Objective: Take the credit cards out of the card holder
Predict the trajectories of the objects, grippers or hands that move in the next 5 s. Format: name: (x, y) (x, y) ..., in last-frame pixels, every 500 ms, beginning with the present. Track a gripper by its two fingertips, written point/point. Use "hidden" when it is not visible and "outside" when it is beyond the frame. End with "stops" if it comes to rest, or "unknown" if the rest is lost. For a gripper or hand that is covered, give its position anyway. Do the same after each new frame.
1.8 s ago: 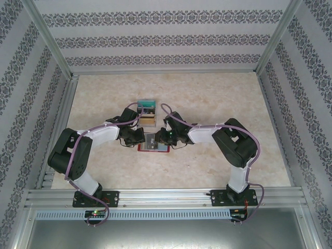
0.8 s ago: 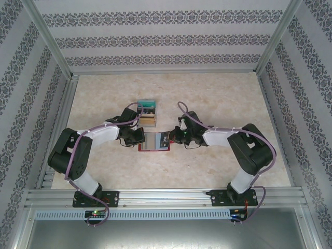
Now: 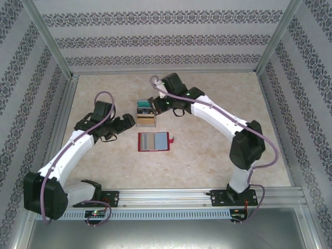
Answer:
black credit card: (153, 105) hidden hidden hidden hidden (146, 111) stops
robot's left gripper: (116, 131)/(132, 123) (106, 136)/(122, 126) (103, 140)/(119, 130) (102, 142)/(119, 132) (102, 143)/(119, 133) (111, 143)/(125, 135) (129, 142)/(137, 137) (139, 145)/(147, 141) (139, 143)/(147, 140) (142, 143)/(149, 140) (144, 143)/(157, 138)
robot's right gripper: (156, 105)/(156, 105) (143, 107)/(143, 106) (145, 111)/(145, 110) (146, 114)/(146, 112) (149, 111)/(150, 106) (152, 108)/(157, 102) (163, 134)/(169, 132) (167, 142)/(171, 142) (166, 143)/(170, 143) stops

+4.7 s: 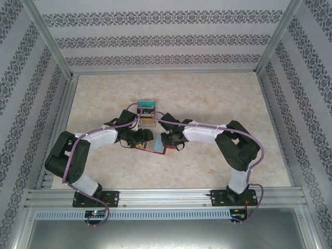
robot's left gripper: (143, 143)/(153, 140) (144, 143)/(157, 137) (140, 137)/(150, 133) (140, 139)/(142, 138) (140, 141)/(141, 140) (140, 141)/(141, 140) (140, 141)/(140, 141) (139, 139)/(141, 139) (142, 140)/(143, 140) stops
robot's right gripper: (166, 143)/(169, 143) (165, 143)/(169, 142) (166, 134)/(172, 134) (154, 137)/(157, 138) (152, 141)/(154, 142) (152, 141)/(152, 141) (156, 141)/(156, 141) (157, 141)/(157, 142) (153, 139)/(155, 140) (152, 139)/(152, 140) (157, 139)/(158, 140)

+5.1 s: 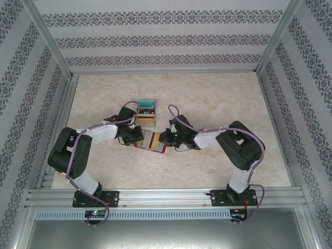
gold credit card: (155, 140) (164, 135) (155, 110) (149, 115) (146, 118) hidden hidden (146, 119) stops
robot's left gripper: (142, 140)/(142, 140) (139, 140)/(143, 138) (120, 131)/(135, 123) (107, 134)/(123, 124) (101, 137)/(118, 127) (100, 138)/(117, 128) (100, 139)/(117, 129) (100, 140)/(117, 130) (108, 141)/(124, 132) (124, 138)/(133, 132) (136, 140)/(143, 137)
robot's right gripper: (159, 140)/(159, 140) (167, 134)/(167, 134) (157, 109)/(157, 109) (146, 112)/(146, 112) (145, 112)/(145, 112) (145, 117)/(145, 117) (145, 119)/(146, 116) (147, 118)/(148, 113) (151, 116)/(155, 110) (160, 132)/(166, 130) (163, 141)/(167, 140)

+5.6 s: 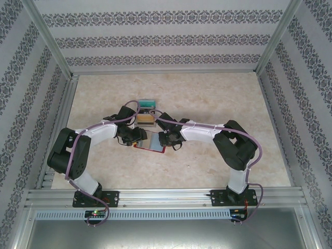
robot's left gripper: (138, 142)/(146, 139) (141, 141)/(149, 138) (141, 141)/(155, 136) (142, 141)/(156, 136) (140, 141)/(155, 135) (140, 135)/(146, 132) (141, 138)/(143, 137) stops
robot's right gripper: (163, 143)/(167, 142) (163, 143)/(166, 142) (163, 142)/(166, 142) (162, 142)/(166, 142) (167, 135)/(172, 135) (156, 136)/(159, 136) (152, 139)/(154, 140) (151, 139)/(152, 140) (151, 139)/(151, 140) (155, 139)/(155, 140) (156, 140)/(156, 140)

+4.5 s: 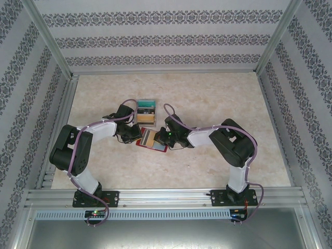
gold credit card: (149, 139) (150, 139) (153, 139) (153, 139) (153, 139) (155, 139) (157, 139) (158, 139) (158, 139) (162, 135) (168, 127)
robot's left gripper: (140, 138)/(141, 138) (140, 138)/(141, 138) (140, 138)/(142, 138) (147, 137)/(148, 136) (148, 137)/(148, 137) (147, 137)/(147, 137) (147, 137)/(147, 137) (147, 137)/(147, 137) (147, 137)/(147, 137) (146, 137)/(146, 137) (142, 137)/(144, 136)
robot's right gripper: (155, 139)/(155, 140) (156, 140)/(156, 140) (159, 139)/(159, 140) (159, 139)/(159, 140) (159, 139)/(160, 139) (161, 140)/(161, 140) (163, 140)/(163, 140) (160, 138)/(161, 140) (160, 139)/(160, 139) (169, 141)/(169, 142) (174, 133)/(174, 133)

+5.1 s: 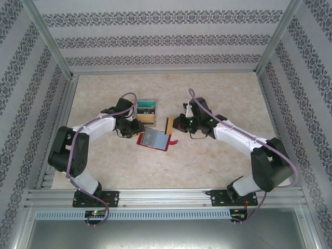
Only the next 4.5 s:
gold credit card: (169, 126) (153, 104) (149, 111) (146, 117) hidden hidden (146, 118) stops
robot's left gripper: (138, 134)/(143, 132) (112, 127)/(126, 116) (99, 131)/(114, 119) (97, 133)/(113, 121) (97, 134)/(113, 123) (98, 135)/(113, 123) (106, 137)/(120, 126) (125, 136)/(135, 130) (132, 140)/(143, 135) (137, 142)/(146, 137)
robot's right gripper: (173, 126)/(173, 126) (155, 104)/(156, 104) (145, 114)/(145, 114) (146, 114)/(146, 114) (146, 118)/(146, 117) (147, 117)/(148, 114) (154, 118)/(158, 113) (167, 142)/(172, 141) (162, 143)/(168, 144) (166, 140)/(171, 140)

